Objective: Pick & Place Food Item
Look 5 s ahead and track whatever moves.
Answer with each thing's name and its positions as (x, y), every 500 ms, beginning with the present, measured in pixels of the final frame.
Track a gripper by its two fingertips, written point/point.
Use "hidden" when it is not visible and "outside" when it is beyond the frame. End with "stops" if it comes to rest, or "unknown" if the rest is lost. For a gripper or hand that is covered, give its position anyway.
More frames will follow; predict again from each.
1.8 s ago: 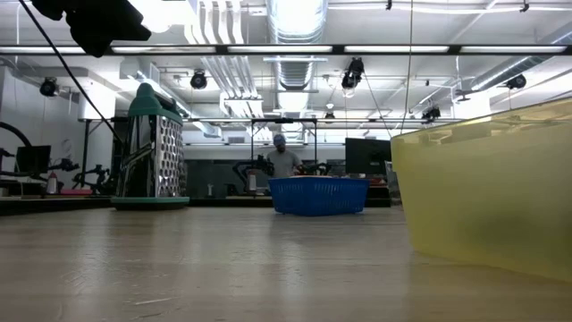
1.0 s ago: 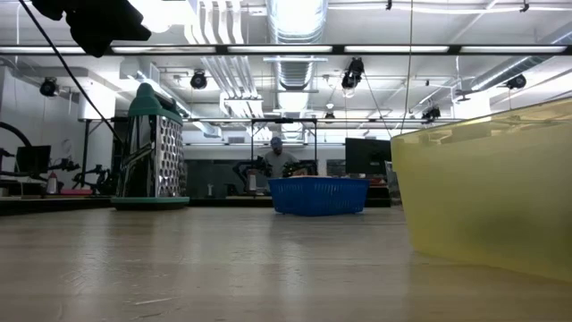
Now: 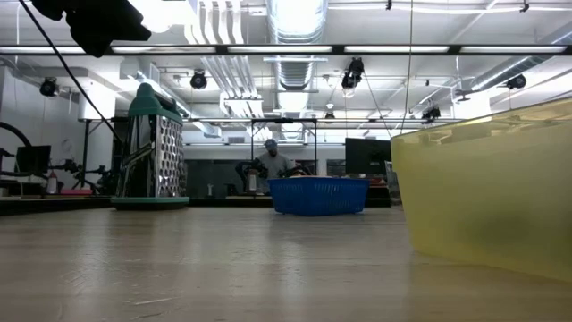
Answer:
tan bagel: hidden hidden hidden hidden hidden hidden (529, 101) (481, 31) (437, 46) (403, 64) (379, 106)
robot's right gripper: outside outside outside outside outside outside (525, 87)/(526, 88) (483, 23)/(483, 24) (442, 36)/(443, 36) (406, 51)/(406, 51) (391, 93)/(391, 94)

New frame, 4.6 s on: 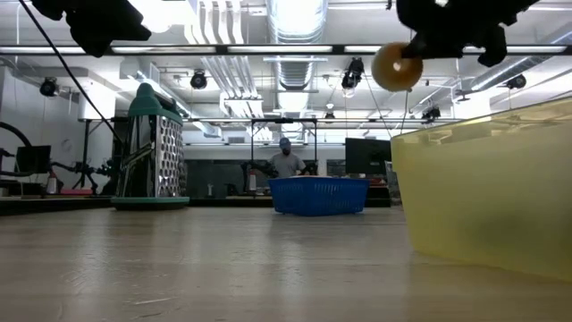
tan bagel: (397, 67) (374, 115) (352, 129) (330, 144) (316, 153) (316, 155) (316, 157) (315, 160) (314, 164) (313, 168) (313, 169)
robot's right gripper: (404, 55)/(405, 55) (383, 102)/(383, 102) (347, 118)/(348, 118) (320, 142)/(321, 142) (316, 135)/(317, 135) (320, 144)/(320, 145) (319, 144)/(321, 145) (318, 147)/(322, 149) (313, 144)/(323, 149) stops

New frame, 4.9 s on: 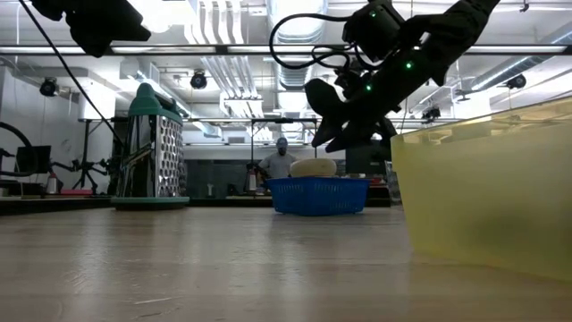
robot's left gripper: (149, 35)/(141, 20) (149, 35)/(141, 20) (149, 35)/(141, 21) (149, 36)/(141, 21) (149, 36)/(141, 21) (149, 35)/(141, 21) (148, 36)/(141, 19) (150, 33)/(144, 15) (148, 6)/outside outside (109, 35)/(92, 21)
robot's right gripper: (313, 144)/(324, 149) (296, 111)/(304, 116) (273, 29)/(277, 38) outside outside outside outside outside outside/(412, 3) outside/(449, 11) (461, 3)/(450, 15)

